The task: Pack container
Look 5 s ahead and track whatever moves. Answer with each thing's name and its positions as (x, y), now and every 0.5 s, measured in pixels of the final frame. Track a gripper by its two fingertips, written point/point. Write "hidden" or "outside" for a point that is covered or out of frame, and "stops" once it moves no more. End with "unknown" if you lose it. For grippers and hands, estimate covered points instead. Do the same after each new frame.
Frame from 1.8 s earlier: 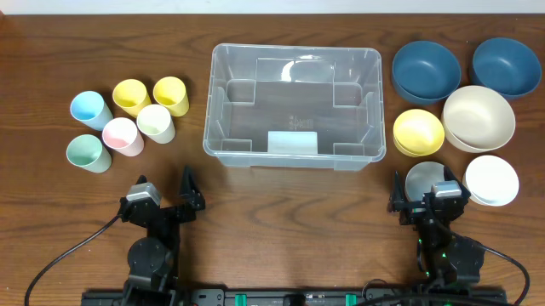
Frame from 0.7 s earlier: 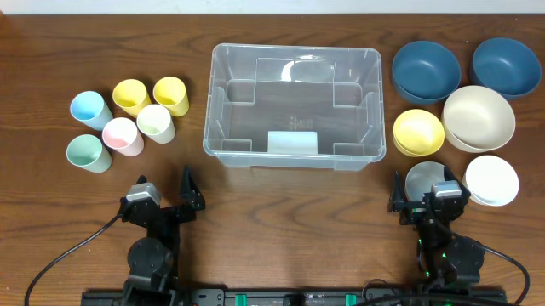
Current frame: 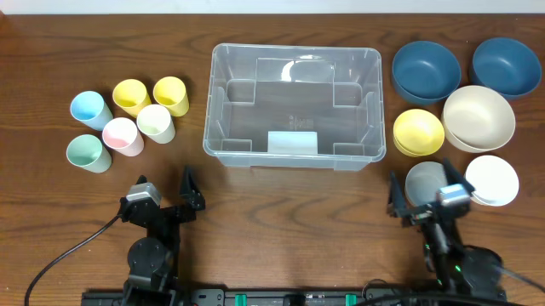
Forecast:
robot's right gripper: (390, 172)/(440, 159) (410, 174)/(475, 151) (405, 142)/(465, 116) (413, 21)/(462, 12) (428, 41)/(469, 49) (418, 70)/(450, 86) (429, 77)/(459, 94) (407, 70)/(439, 93) (415, 82)/(435, 106) (415, 87)/(429, 108) (420, 96)/(425, 104)

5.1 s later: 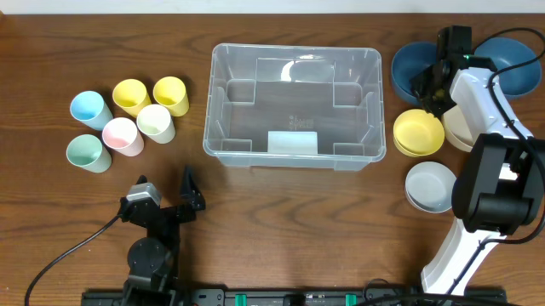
dark blue bowl: (424, 73) (412, 74) (425, 55) (438, 36) (384, 36) (329, 64) (324, 86) (323, 95) stops
robot's right gripper: (421, 96)/(426, 103) (422, 101)/(425, 105) (427, 96)/(427, 96) (462, 74)/(462, 74) (422, 32)/(422, 32) (362, 76)/(362, 76) (361, 91)/(361, 91) (356, 96)/(357, 96) (350, 92)/(364, 94) (406, 36)/(437, 49) (539, 73)/outside

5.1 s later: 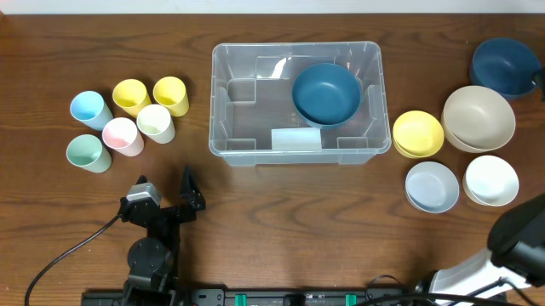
dark blue bowl: (506, 68) (506, 68) (506, 68) (509, 71) (503, 76) (458, 67) (402, 54) (347, 42) (337, 67) (329, 87) (328, 91)
large beige bowl: (479, 119) (479, 119) (479, 119) (478, 120) (475, 130) stops
small white bowl: (491, 180) (491, 180) (491, 180) (491, 180) (492, 188) stops
robot's right gripper: outside (533, 99)/outside (531, 87)/outside (516, 93)/(529, 111) (521, 102)/(522, 103) (543, 81)/(543, 81) (488, 14)/(488, 14) (380, 54)/(380, 54) (366, 86)/(366, 86) (354, 86)/(372, 91) (346, 79)/(367, 85)

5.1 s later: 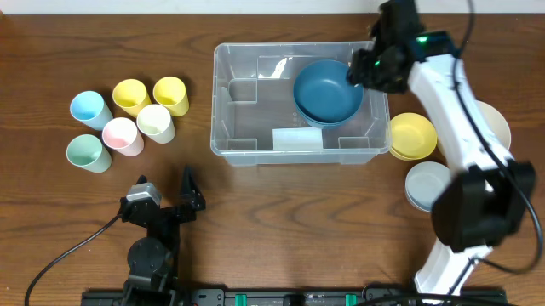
large beige bowl: (474, 133) (474, 133) (473, 132) (471, 132) (468, 127) (467, 127) (471, 127) (475, 127) (489, 106) (423, 67) (371, 69)
robot's right gripper: (351, 74)/(372, 80) (461, 85)/(487, 106) (454, 111)/(473, 132) (446, 111)/(462, 129) (441, 111)/(453, 124) (452, 81)/(468, 99) (430, 102)/(442, 113) (443, 105)/(444, 106) (471, 88)/(471, 88) (409, 44)/(409, 44) (317, 76)/(317, 76)

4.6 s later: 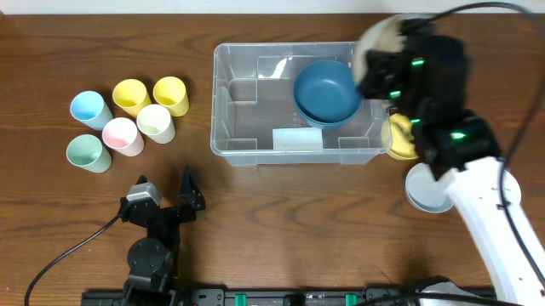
large beige bowl: (398, 56) (362, 73) (328, 89) stops
small yellow bowl: (407, 136) (407, 136) (407, 136) (407, 136) (407, 136) (407, 136) (403, 134) (413, 126) (426, 116) (389, 81) (301, 67)
robot's right gripper: (370, 52)/(370, 52) (313, 79)/(313, 79) (297, 84)/(322, 81) (339, 82)/(371, 83) (429, 111)/(458, 131) (421, 129)/(444, 147) (418, 140)/(428, 148) (424, 140)/(424, 140) (445, 132)/(445, 132) (450, 77)/(450, 77) (327, 70)/(327, 70)

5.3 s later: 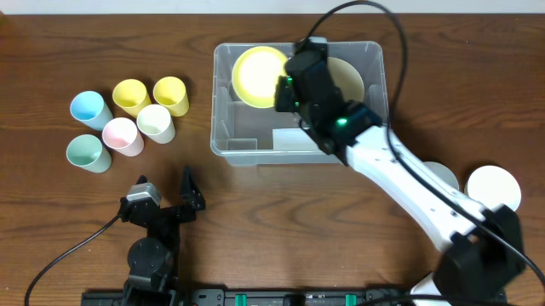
small yellow bowl: (262, 76) (252, 88) (250, 87) (258, 95) stops
small grey bowl: (432, 187) (432, 187) (432, 187) (432, 187) hidden hidden (432, 187) (432, 187) (434, 181) (444, 153) (454, 124)
robot's right gripper: (290, 77)/(290, 77) (276, 89)/(276, 89) (273, 88)/(274, 88) (267, 89)/(281, 90) (264, 86)/(283, 86) (369, 80)/(407, 91) (435, 143)/(463, 167) (439, 183)/(459, 209) (433, 197)/(446, 216) (437, 203)/(437, 203) (446, 182)/(446, 182)

